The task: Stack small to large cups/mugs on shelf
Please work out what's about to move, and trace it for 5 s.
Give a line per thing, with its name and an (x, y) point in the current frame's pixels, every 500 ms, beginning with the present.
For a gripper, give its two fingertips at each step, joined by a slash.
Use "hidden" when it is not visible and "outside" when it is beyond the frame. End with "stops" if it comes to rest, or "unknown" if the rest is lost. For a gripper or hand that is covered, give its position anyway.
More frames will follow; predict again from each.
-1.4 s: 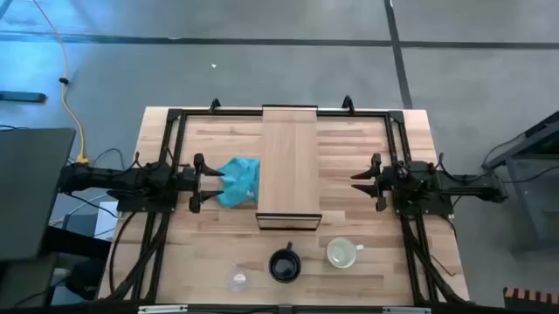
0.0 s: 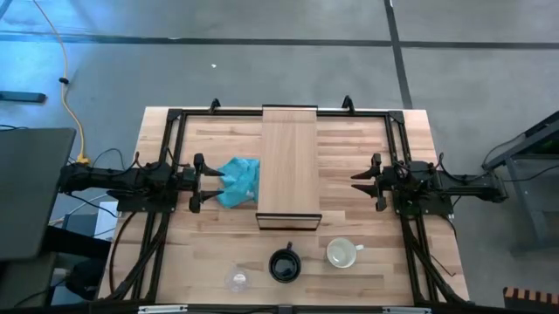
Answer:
robot's left gripper: (225, 176)/(224, 192) (225, 176)/(224, 192) (225, 175)/(224, 191) (225, 175)/(223, 187) (225, 172)/(223, 179) (224, 170)/(223, 176) (224, 168)/(223, 175) (225, 173)/(225, 179) (225, 172)/(225, 179) (225, 174)/(224, 181) (226, 179)/(226, 187)
robot's right gripper: (351, 185)/(350, 178) (351, 185)/(350, 178) (351, 185)/(350, 178) (351, 185)/(350, 178) (355, 179)/(353, 175) (356, 176)/(353, 175) (363, 192)/(359, 188) (377, 179)/(374, 171) (358, 201)/(357, 194) (360, 215)/(359, 210) (354, 222)/(354, 217)

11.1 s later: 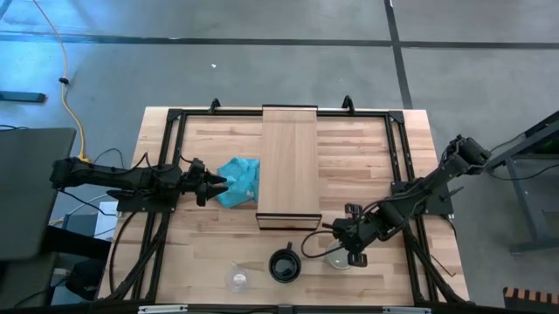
pale green mug with white interior: (342, 253) (342, 253) (342, 253) (341, 254) (341, 254) (345, 252) (348, 247) (346, 231) (342, 212) (341, 191) (338, 171)
robot's right gripper: (340, 246)/(340, 239) (341, 248)/(340, 241) (338, 248)/(338, 241) (338, 245)/(338, 242) (339, 243)/(339, 242) (343, 241)/(343, 241) (346, 234)/(346, 234) (344, 217)/(344, 217) (345, 197)/(345, 197) (344, 177)/(344, 177) (340, 157)/(340, 157)

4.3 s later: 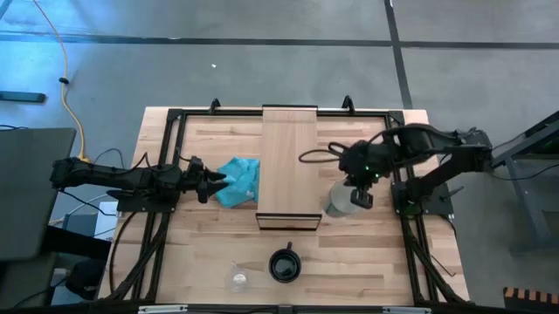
pale green mug with white interior: (342, 199) (339, 179) (329, 158) (317, 143) (308, 133) (300, 123) (300, 117) (304, 112) (300, 113) (297, 117) (297, 119)
robot's right gripper: (345, 184)/(345, 184) (342, 166)/(342, 166) (331, 146)/(331, 146) (313, 125)/(313, 125) (308, 118)/(308, 118) (302, 110)/(302, 110) (303, 103)/(303, 103) (309, 96)/(309, 96) (303, 102)/(303, 102) (300, 105)/(300, 105) (298, 104)/(298, 104)

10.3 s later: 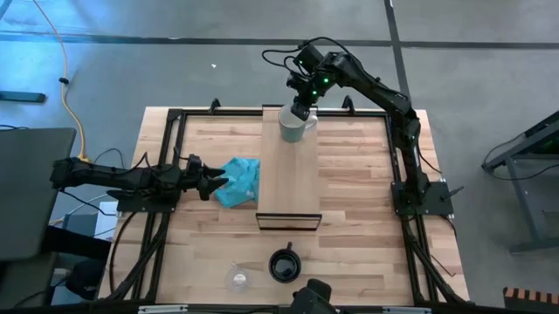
robot's left gripper: (226, 172)/(229, 180) (226, 172)/(229, 180) (226, 172)/(229, 180) (226, 172)/(229, 180) (226, 172)/(229, 180) (226, 172)/(229, 180) (226, 172)/(229, 180) (226, 172)/(229, 180) (226, 172)/(229, 179) (228, 188)/(228, 193) (228, 193)/(224, 197)
robot's right gripper: (291, 110)/(292, 107) (290, 111)/(292, 106) (289, 112)/(292, 105) (290, 113)/(293, 105) (293, 114)/(295, 106) (293, 113)/(294, 104) (295, 109)/(296, 100) (306, 103)/(307, 93) (325, 98)/(326, 87) (344, 104)/(343, 92) (363, 113)/(361, 101)

